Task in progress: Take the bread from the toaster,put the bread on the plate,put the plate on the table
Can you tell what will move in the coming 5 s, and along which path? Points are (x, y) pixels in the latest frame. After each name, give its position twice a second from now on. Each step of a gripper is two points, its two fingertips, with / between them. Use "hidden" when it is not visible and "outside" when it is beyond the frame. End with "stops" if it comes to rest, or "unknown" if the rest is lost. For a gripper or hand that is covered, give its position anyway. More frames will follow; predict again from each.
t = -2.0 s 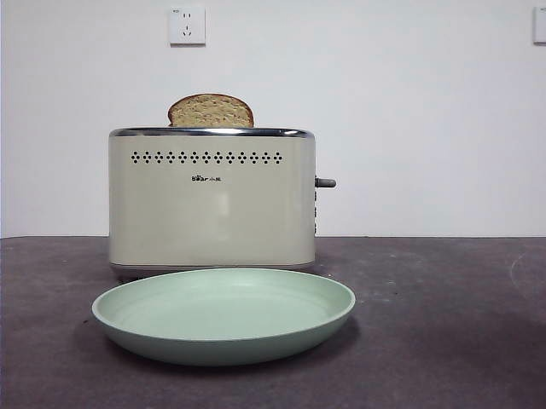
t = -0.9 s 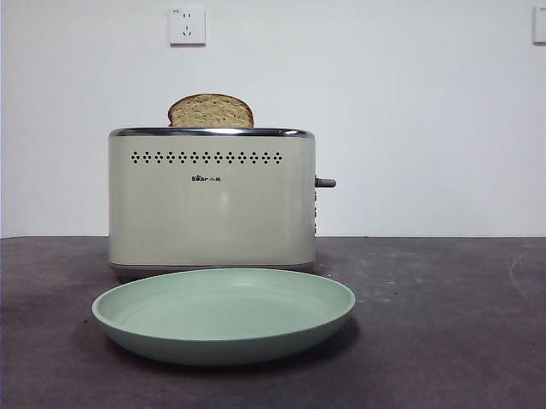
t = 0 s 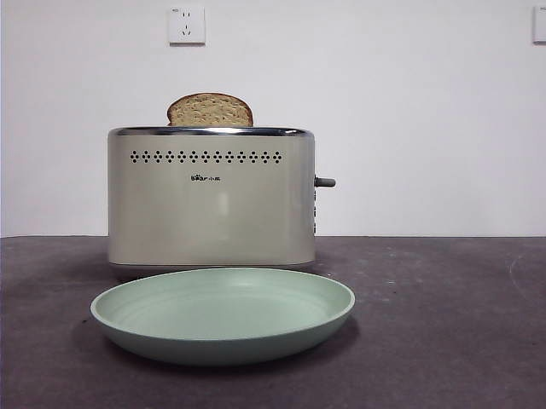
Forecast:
slice of bread: (211, 140) (211, 140) (211, 140) (211, 140) (212, 121) (217, 45) (209, 3) (166, 2) (89, 1) (13, 0) hidden
left gripper: outside (137, 12)/(163, 1) (186, 76)/(213, 62) (198, 107)/(217, 102) (206, 117)/(215, 118) outside outside outside outside outside outside
right gripper: outside outside outside outside outside (450, 33)/(486, 72) (434, 80)/(470, 117) (382, 155)/(419, 192) (339, 248)/(372, 271) (322, 291)/(352, 305) (329, 296)/(341, 297)

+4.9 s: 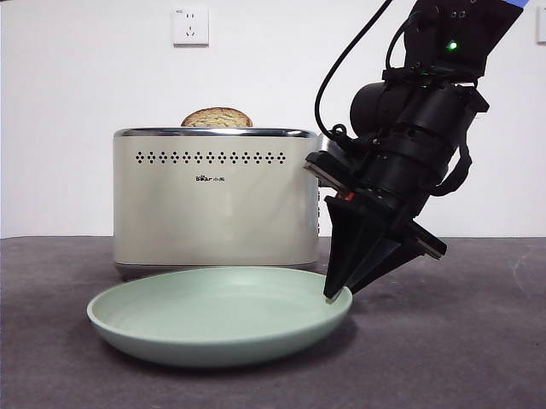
slice of bread: hidden (47, 0) (153, 20) (247, 165) (266, 211) (296, 234) (367, 246) (378, 279) (383, 300) stops
light green plate: (219, 316) (226, 307) (231, 233) (255, 226) (261, 238) (291, 241) (368, 253) (380, 286) (387, 307) stops
left gripper: outside outside outside (203, 108)/(218, 97) (215, 179)/(236, 161) (182, 61)/(241, 21) outside outside outside outside outside
right gripper: (328, 297)/(340, 299) (333, 289)/(344, 289) (335, 222)/(346, 222) (356, 210)/(366, 210) (359, 213)/(369, 212) (387, 218)/(397, 217) (453, 234)/(463, 233) (464, 272)/(475, 270) (462, 288)/(493, 294) (441, 141)/(485, 163) outside

